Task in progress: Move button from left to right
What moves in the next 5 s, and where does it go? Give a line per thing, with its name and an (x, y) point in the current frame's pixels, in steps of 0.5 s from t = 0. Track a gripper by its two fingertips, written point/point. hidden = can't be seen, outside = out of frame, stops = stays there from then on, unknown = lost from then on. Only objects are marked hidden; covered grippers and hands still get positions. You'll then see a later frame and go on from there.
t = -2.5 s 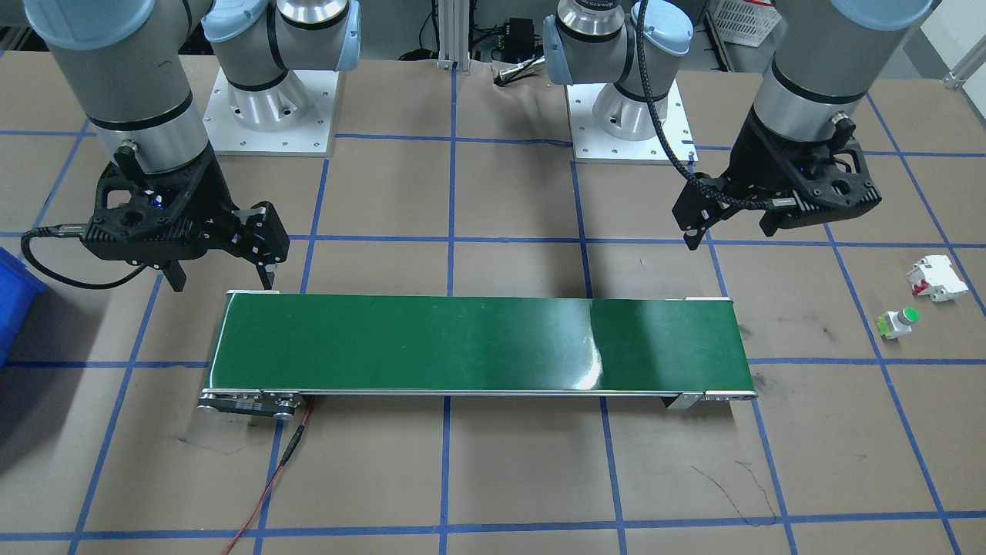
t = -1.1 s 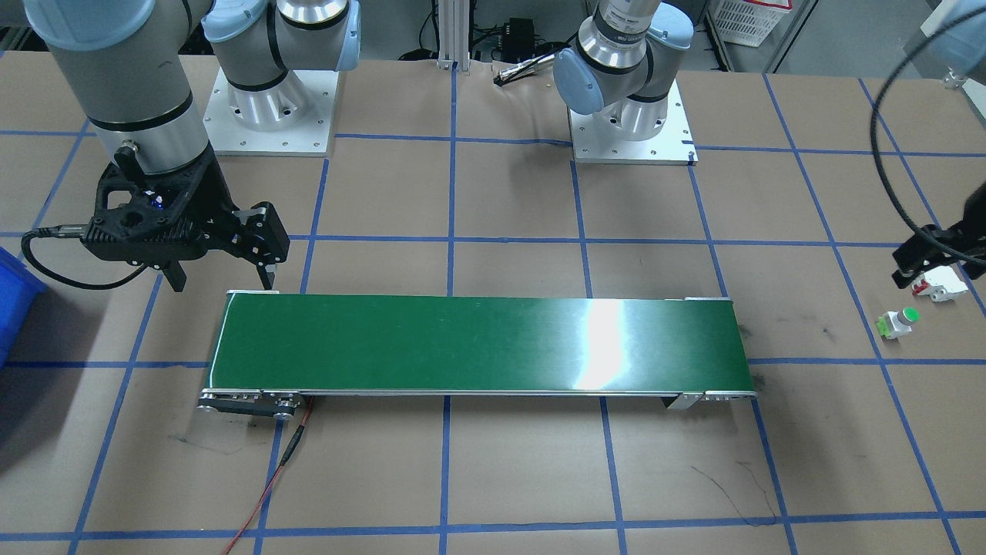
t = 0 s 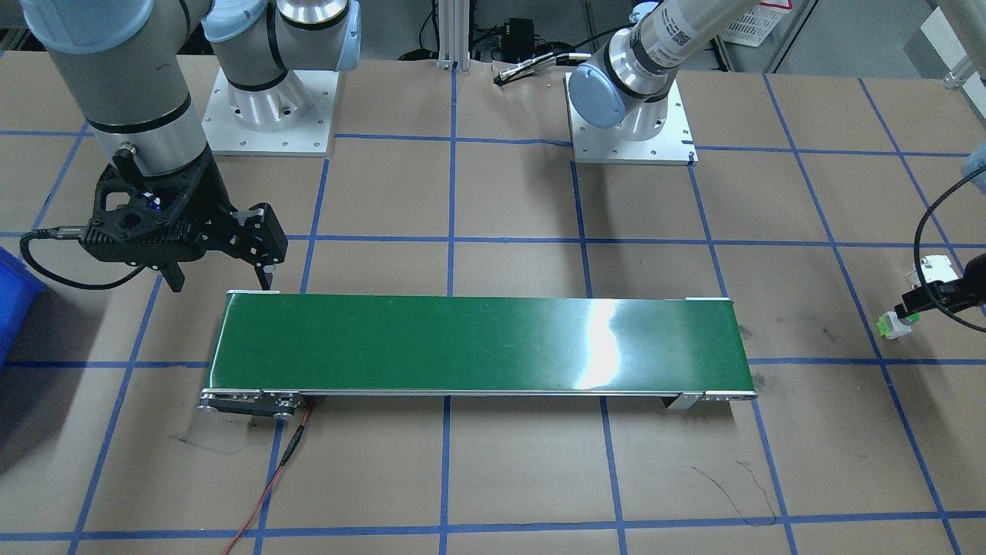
green-capped white push button: (897, 322) (897, 322) (897, 322) (897, 322) (897, 322) (897, 322) (898, 316) (899, 310) (900, 303) (886, 298) (820, 311)
right gripper: (898, 316)/(930, 313) (892, 321)/(922, 317) (886, 326)/(913, 322) (882, 328)/(908, 324) (882, 328)/(907, 324) (881, 328)/(906, 324) (884, 322)/(908, 317) (887, 315)/(910, 310) (889, 307)/(913, 303) (871, 301)/(899, 298) (806, 314)/(834, 311)

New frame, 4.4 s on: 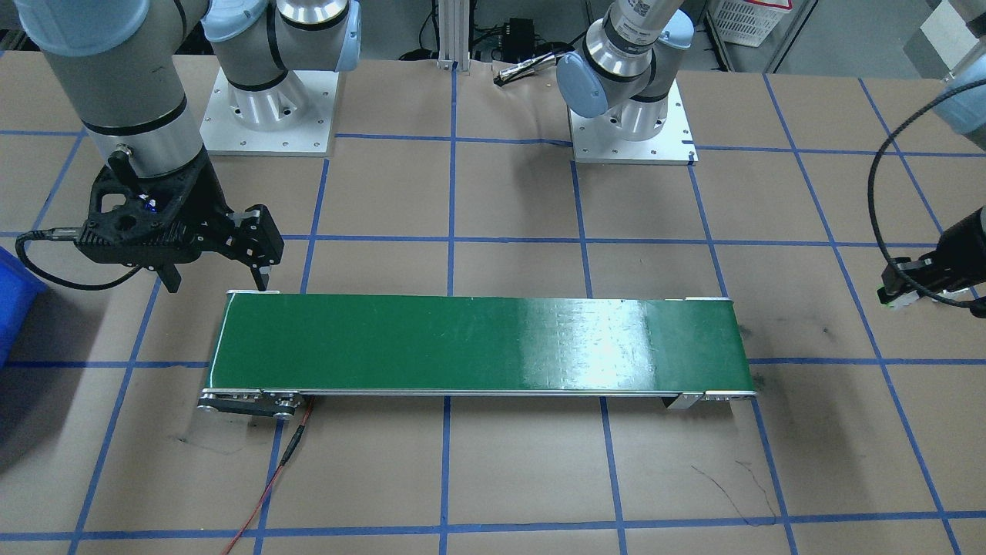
green-capped white push button: (903, 294) (837, 308) (777, 324) (736, 348) (728, 352) (709, 354) (661, 352) (615, 350) (573, 350) (531, 350) (489, 350)
left gripper: (174, 291)/(263, 288) (172, 292)/(261, 289) (171, 293)/(259, 290) (171, 293)/(259, 290) (171, 293)/(259, 290) (176, 294)/(263, 290) (196, 299)/(282, 292) (224, 305)/(307, 296) (277, 318)/(353, 308) (330, 331)/(398, 319) (362, 340)/(424, 329)
right gripper: (887, 298)/(915, 294) (822, 311)/(850, 308) (765, 324)/(791, 325) (730, 339)/(749, 353) (721, 338)/(744, 358) (710, 327)/(744, 348) (699, 286)/(755, 292) (692, 254)/(766, 250) (699, 254)/(774, 249) (707, 254)/(782, 248) (711, 254)/(787, 248)

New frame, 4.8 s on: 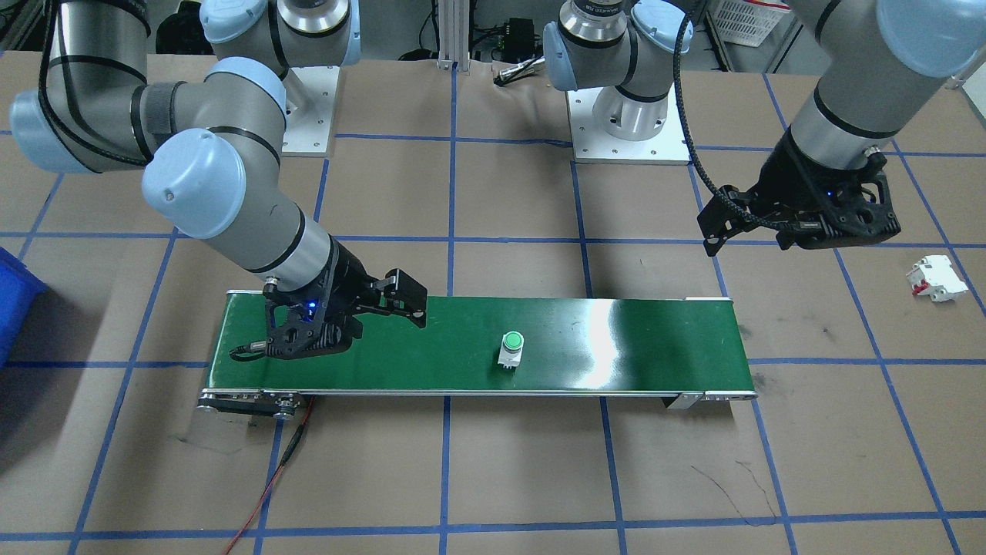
green-capped white push button: (510, 350) (469, 350) (429, 350) (396, 349) (364, 348) (269, 343) (222, 341) hidden hidden hidden hidden
left gripper: (356, 338)/(421, 325) (369, 342)/(427, 332) (376, 346)/(426, 338) (365, 350)/(402, 342) (354, 353)/(379, 345) (260, 348)/(284, 341) (213, 345)/(236, 339) outside outside outside outside

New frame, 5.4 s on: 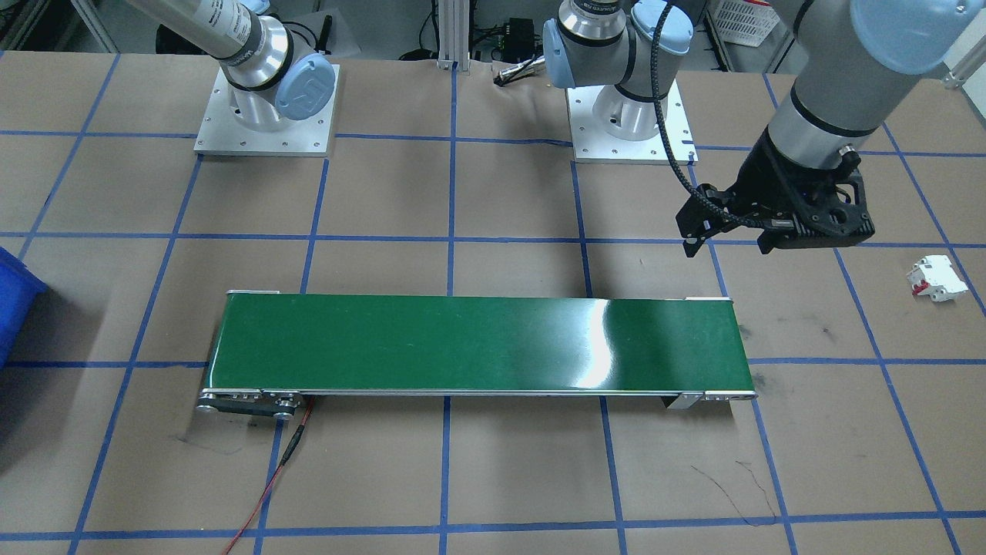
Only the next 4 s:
right gripper: (689, 256)/(766, 253) (672, 257)/(750, 257) (655, 259)/(733, 261) stops

